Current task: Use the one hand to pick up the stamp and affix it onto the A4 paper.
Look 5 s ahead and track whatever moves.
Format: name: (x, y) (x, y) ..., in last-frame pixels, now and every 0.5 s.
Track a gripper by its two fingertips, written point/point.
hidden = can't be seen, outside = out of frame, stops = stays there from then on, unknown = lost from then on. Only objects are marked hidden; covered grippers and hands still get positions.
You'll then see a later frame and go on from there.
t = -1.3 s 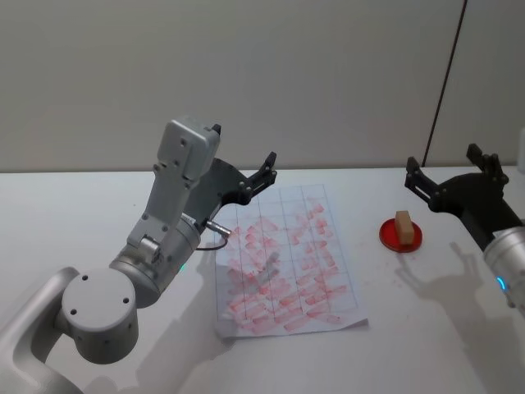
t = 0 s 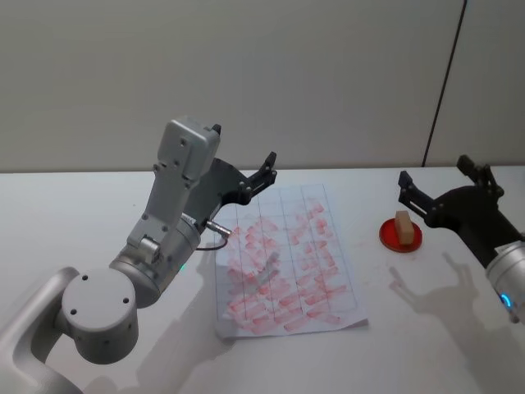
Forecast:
wooden stamp: (404, 228) (404, 228) (404, 228) (404, 228) (404, 228) (405, 227) (400, 208) (372, 201) (341, 219) (337, 235) (338, 241)
robot's right gripper: (402, 180)/(457, 164) (394, 192)/(447, 181) (393, 204)/(443, 195) (386, 220)/(432, 212) (391, 227)/(416, 223) (399, 229)/(410, 228) (398, 209)/(409, 208) (365, 200)/(376, 197) (335, 225)/(345, 221) (332, 239)/(342, 236) (333, 246)/(344, 243)

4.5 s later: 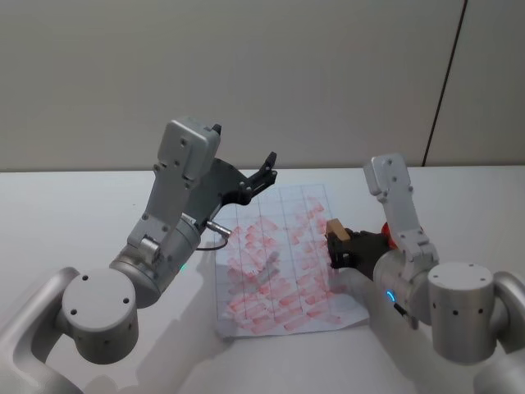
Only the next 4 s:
wooden stamp: (337, 235) (338, 241) (337, 244) (334, 244) (339, 223) (367, 184) (406, 189) (418, 209) (411, 224)
robot's right gripper: (332, 239)/(342, 236) (333, 246)/(344, 243) (333, 253)/(343, 250) (329, 259)/(339, 255) (327, 236)/(337, 232) (362, 183)/(374, 180) (403, 194)/(414, 192) (413, 217)/(425, 215) (406, 223)/(417, 222)

